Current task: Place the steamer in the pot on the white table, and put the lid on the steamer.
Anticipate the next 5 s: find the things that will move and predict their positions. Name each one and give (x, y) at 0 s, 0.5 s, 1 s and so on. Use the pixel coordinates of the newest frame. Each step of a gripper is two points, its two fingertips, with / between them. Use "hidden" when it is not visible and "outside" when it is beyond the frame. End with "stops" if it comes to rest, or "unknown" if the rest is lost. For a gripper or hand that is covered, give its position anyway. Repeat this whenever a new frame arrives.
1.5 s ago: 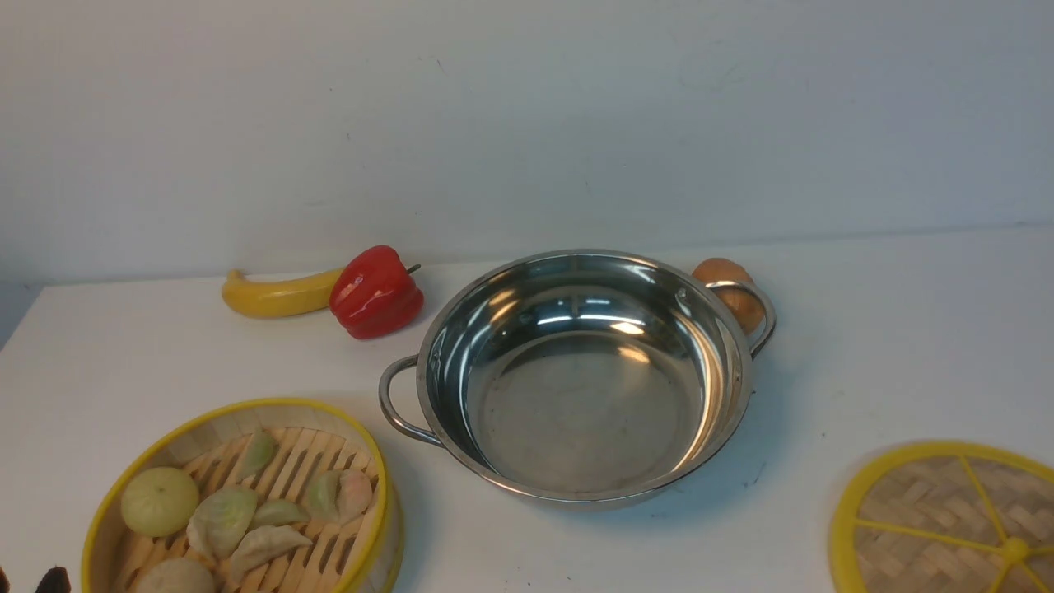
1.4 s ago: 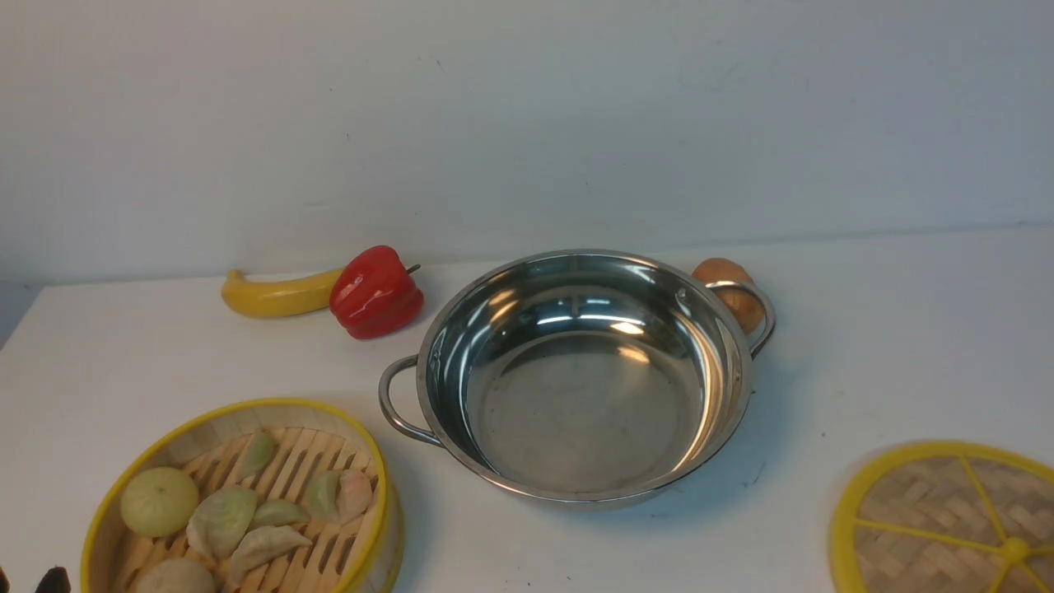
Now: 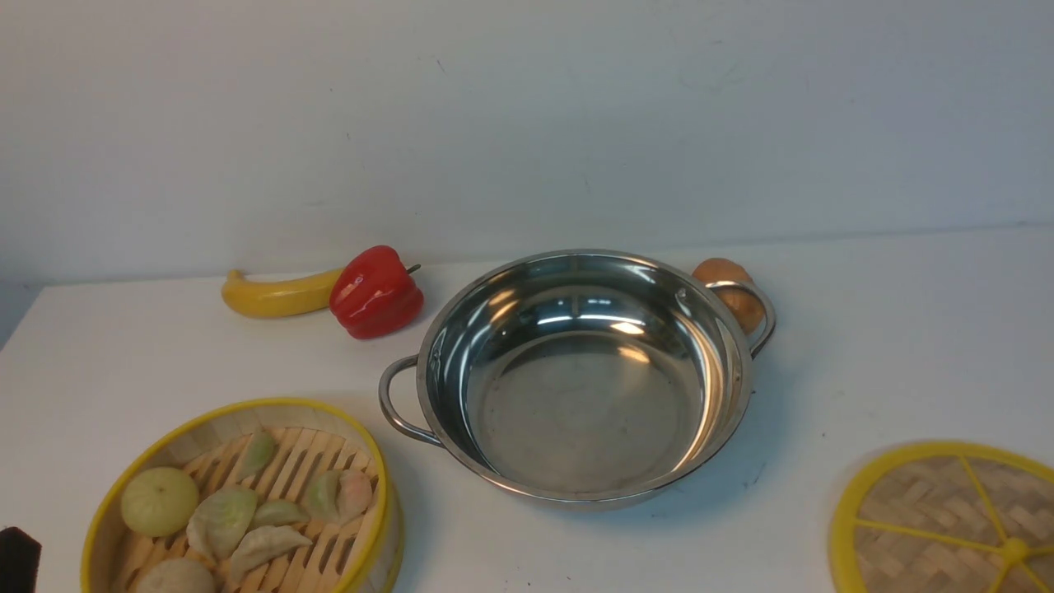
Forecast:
robot's left gripper: outside/(15, 532) outside outside outside (14, 459)/(63, 458) outside/(30, 469) (37, 503)/(73, 484) (49, 509)/(84, 490) (67, 515)/(103, 502) (84, 540)/(119, 524) (85, 544)/(120, 529)

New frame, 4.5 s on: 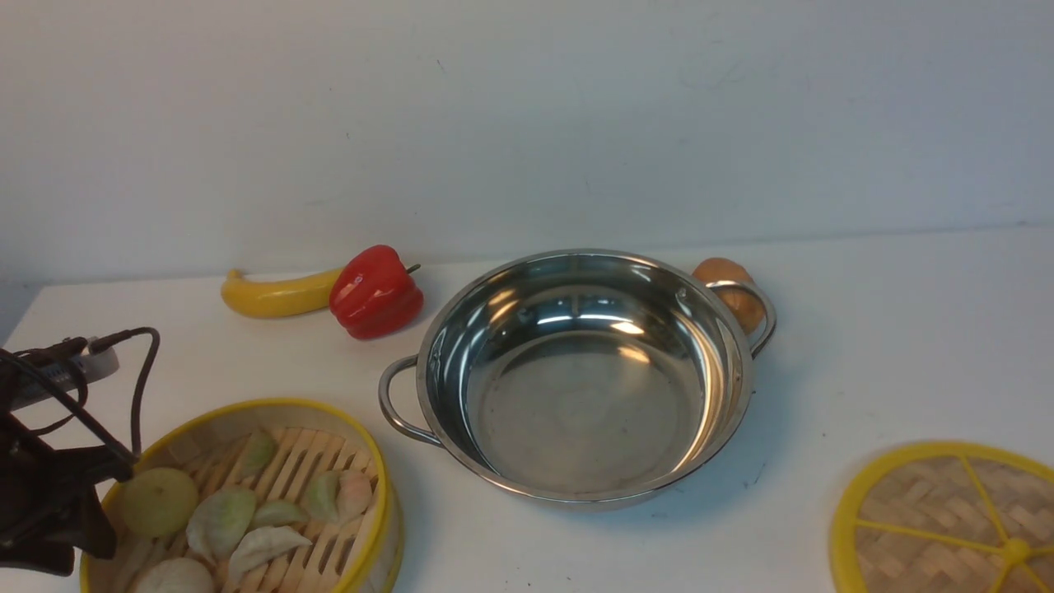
bamboo steamer with dumplings: (242, 527) (242, 527) (238, 525) (215, 516) (190, 481) (163, 430) (306, 338) (452, 322) (568, 317) (571, 351) (583, 366)
robot's left gripper: (84, 540)/(119, 524) (85, 544)/(120, 529) (107, 566)/(137, 553) (98, 557)/(104, 555) (76, 555)/(83, 553) (14, 446)/(20, 444) (168, 320)/(174, 319) (394, 211)/(399, 211) (455, 267)/(460, 268) (462, 302)/(467, 302) (481, 323)/(485, 324)

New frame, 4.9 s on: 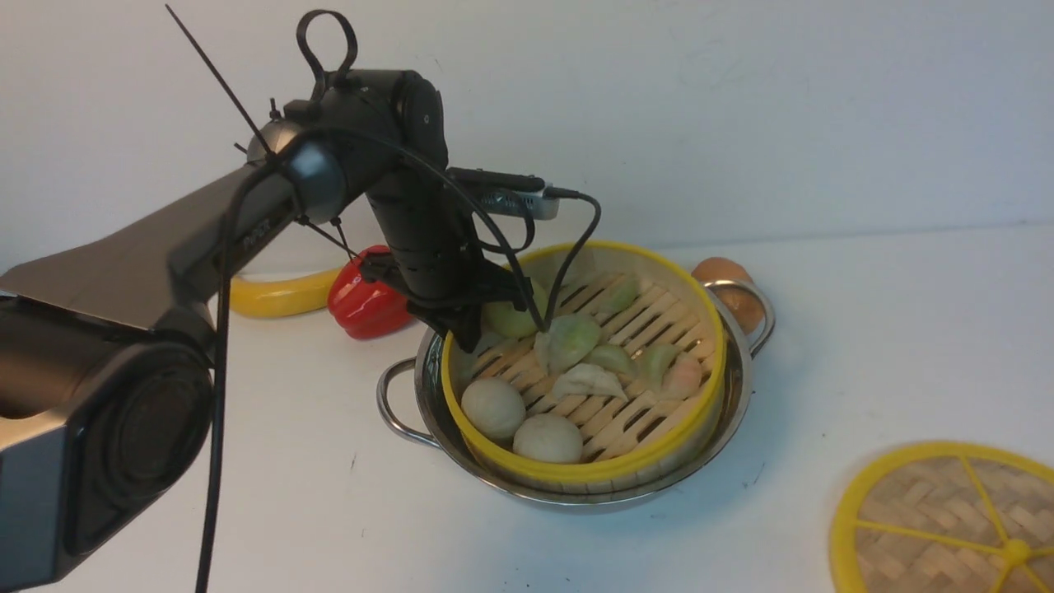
bamboo steamer with dumplings: (583, 366) (581, 367) (583, 368) (582, 376) (582, 388) stops
robot's left gripper: (478, 324)/(483, 325) (477, 320)/(482, 321) (480, 318)/(485, 319) (480, 333)/(490, 335) (477, 326)/(497, 330) (469, 192)/(496, 198) outside outside (94, 60)/(94, 60) (77, 185)/(80, 186) (6, 273)/(10, 275)

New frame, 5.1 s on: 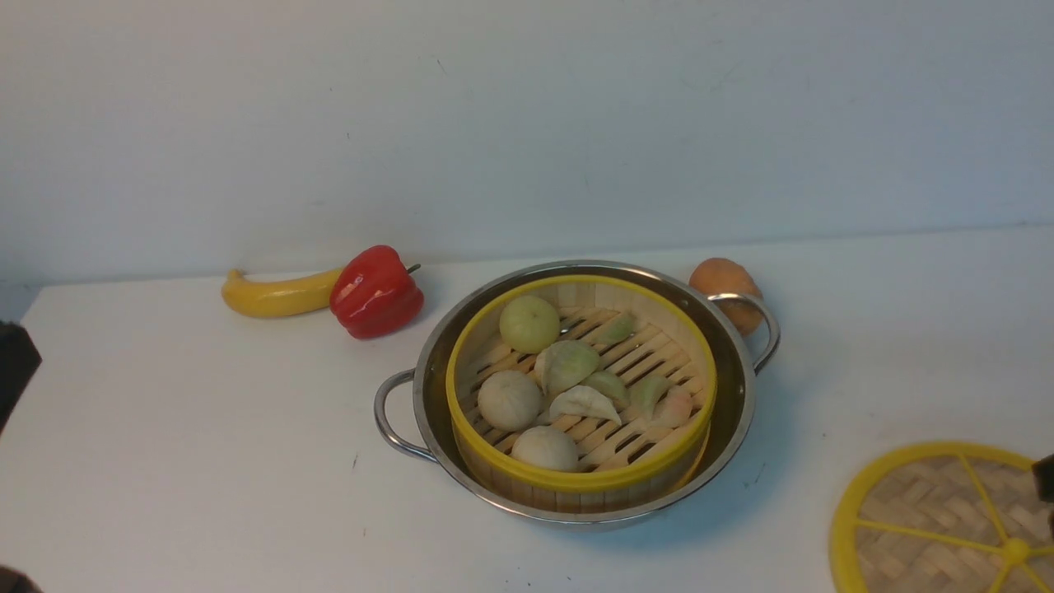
yellow-rimmed woven lid: (1003, 557) (1004, 557) (1005, 557) (1006, 557) (1006, 557) (1006, 557) (1006, 557) (1031, 557) (998, 390) (744, 292) (609, 300)
robot's left gripper: (4, 324)/(9, 325) outside (1, 380)/(6, 381) (4, 383)/(9, 385) (5, 384)/(10, 386) (6, 385)/(10, 386) (6, 385)/(11, 387) (6, 385)/(11, 387) (7, 387)/(12, 388) (25, 413)/(30, 415) (25, 413)/(30, 415)
robot's right gripper: outside (1029, 536)/outside (996, 527)/(1035, 527) (1011, 528)/(1050, 527) (1011, 526)/(1050, 525) (1009, 537)/(1048, 535) (1007, 541)/(1035, 539) (1031, 532)/outside (1001, 339)/(1024, 338) (739, 245)/(757, 244) (591, 283)/(608, 280)

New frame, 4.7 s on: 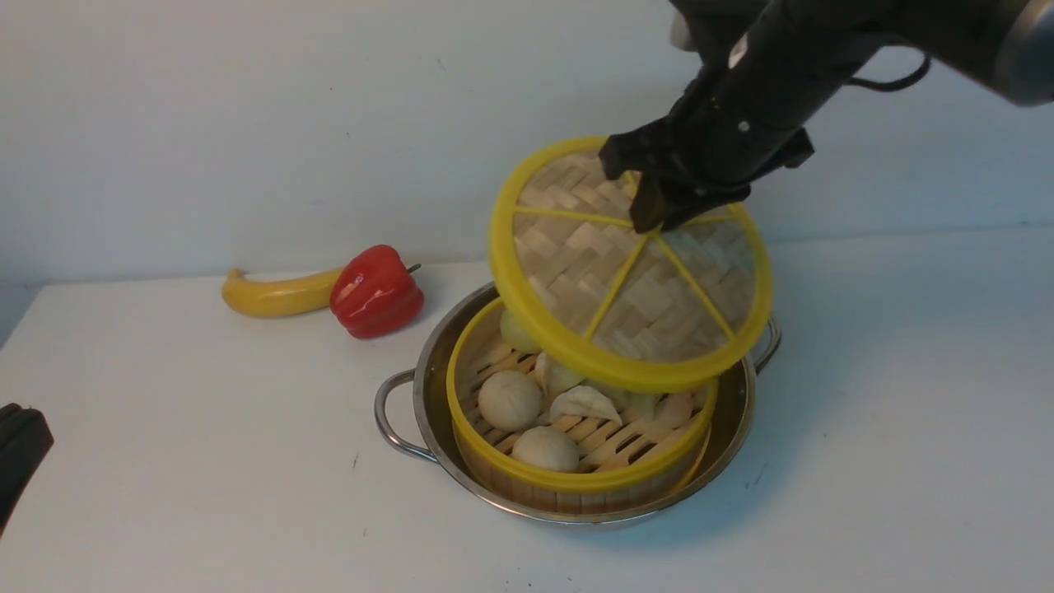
yellow-rimmed woven lid: (631, 264) (595, 324) (598, 357) (605, 372) (596, 364) (579, 342) (573, 331) (584, 344) (591, 358) (592, 366) (583, 373)
robot's right gripper: (642, 224)/(659, 223) (587, 296)/(603, 293) (593, 287)/(610, 284) (608, 327)/(624, 324) (601, 329)/(618, 326) (574, 287)/(591, 284) (590, 284)/(607, 281) (594, 315)/(611, 312) (594, 315)/(611, 312) (595, 315)/(611, 312) (588, 332)/(604, 328)

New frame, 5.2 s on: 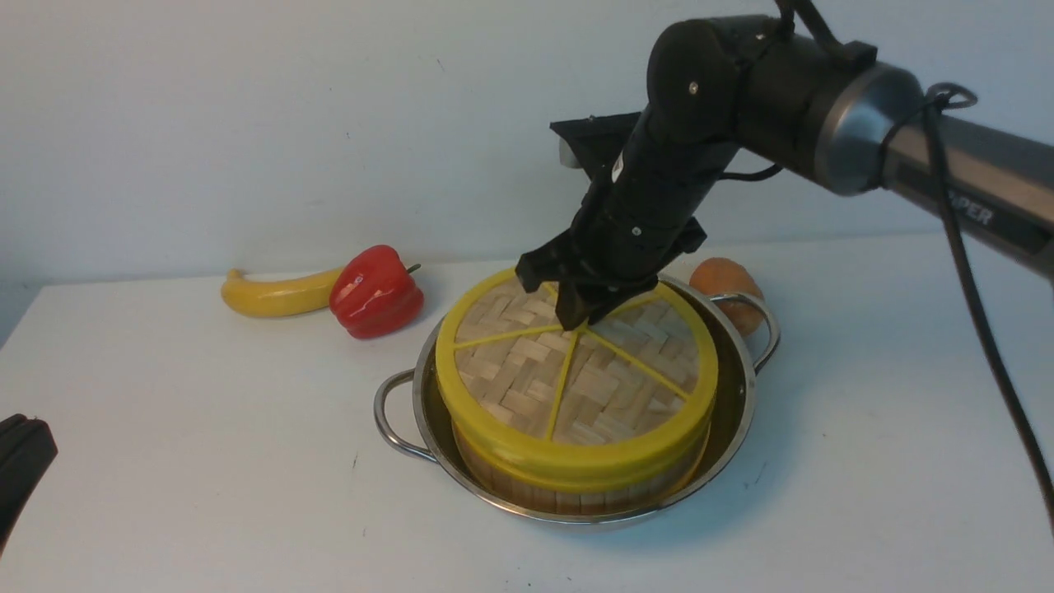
robot's right gripper: (569, 324)/(584, 319) (572, 333)/(587, 328) (568, 334)/(589, 327) (556, 316)/(601, 301) (581, 250)/(617, 236) outside outside outside outside outside outside

